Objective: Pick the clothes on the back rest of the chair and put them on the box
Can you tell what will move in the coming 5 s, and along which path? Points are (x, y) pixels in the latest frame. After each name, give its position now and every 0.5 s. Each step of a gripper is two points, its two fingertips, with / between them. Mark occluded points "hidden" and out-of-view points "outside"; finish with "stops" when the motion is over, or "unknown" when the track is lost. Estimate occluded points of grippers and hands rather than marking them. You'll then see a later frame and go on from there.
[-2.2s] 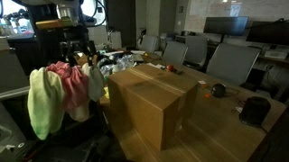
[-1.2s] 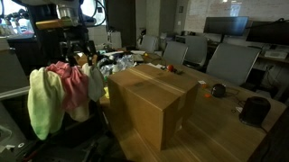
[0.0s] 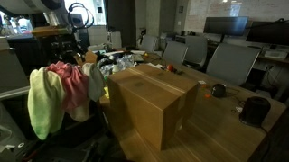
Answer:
white cloth: (93, 81) (93, 81) (93, 81) (93, 81) (93, 81) (93, 82) (93, 81) (94, 77) (94, 73) (97, 68) (110, 63)
gripper: (84, 61)/(68, 62) (87, 59)/(72, 61) (93, 60)/(79, 62) (99, 61)/(86, 62) (103, 63)/(90, 64) (102, 65)/(90, 66) (99, 66)/(94, 67) (96, 65)/(96, 65) (97, 58)/(96, 58) (101, 50)/(100, 50) (115, 44)/(114, 45)

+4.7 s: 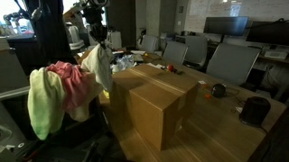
white cloth: (98, 66) (115, 62) (127, 58) (138, 57) (139, 77) stops
gripper: (104, 48)/(103, 48) (120, 42)/(120, 43) (135, 38)/(134, 38) (142, 39)/(142, 39) (140, 51)/(138, 51) (128, 58)/(121, 60) (112, 57)/(100, 60) (99, 58)/(84, 60) (86, 62)/(68, 62) (79, 66)/(60, 63) (79, 70)/(59, 67)

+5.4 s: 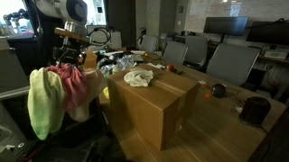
pink cloth: (70, 86) (72, 86) (79, 84) (94, 78) (111, 73) (126, 71) (134, 68) (137, 66) (137, 74) (137, 80) (137, 80)
gripper: (76, 71)/(61, 69) (71, 71)/(66, 70) (79, 68)/(76, 68) (95, 63)/(93, 63) (115, 58)/(113, 58) (132, 57)/(131, 57) (140, 56)/(139, 56) (144, 52)/(144, 51) (140, 59)/(140, 58) (136, 65)/(133, 63) (125, 68)/(117, 66)

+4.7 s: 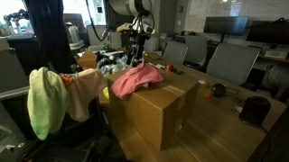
gripper: (134, 67)/(128, 65) (115, 69)/(105, 68) (97, 72)/(82, 71) (85, 73)/(65, 72) (75, 69)/(52, 65) (72, 69)/(50, 64) (72, 71)/(52, 66) (72, 71)/(53, 68) (66, 72)/(45, 68) (58, 70)/(35, 66) (55, 68)/(32, 64)

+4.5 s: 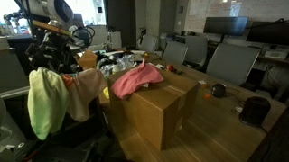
light green towel: (47, 102) (47, 102) (47, 102) (47, 102) (47, 102) (47, 101) (47, 99) (46, 97) (54, 90) (71, 80) (95, 70)
gripper: (58, 70)/(34, 66) (55, 68)/(32, 64) (56, 71)/(33, 67) (56, 73)/(34, 69) (56, 75)/(35, 71) (50, 76)/(41, 74) (55, 74)/(54, 74) (66, 66)/(64, 66) (77, 58)/(76, 58) (90, 49)/(89, 50) (109, 43)/(109, 43)

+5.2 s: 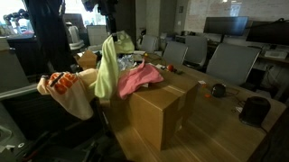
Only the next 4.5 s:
light green towel: (112, 64) (123, 58) (128, 60) (133, 63) (137, 66) (135, 69) stops
gripper: (116, 41)/(116, 41) (129, 37)/(130, 37) (139, 34)/(140, 34) (149, 37)/(150, 37) (142, 44)/(144, 46) (136, 47)/(135, 50) (122, 39)/(119, 43) (98, 42)/(92, 48) (89, 55)/(78, 60) (85, 60)/(69, 63)

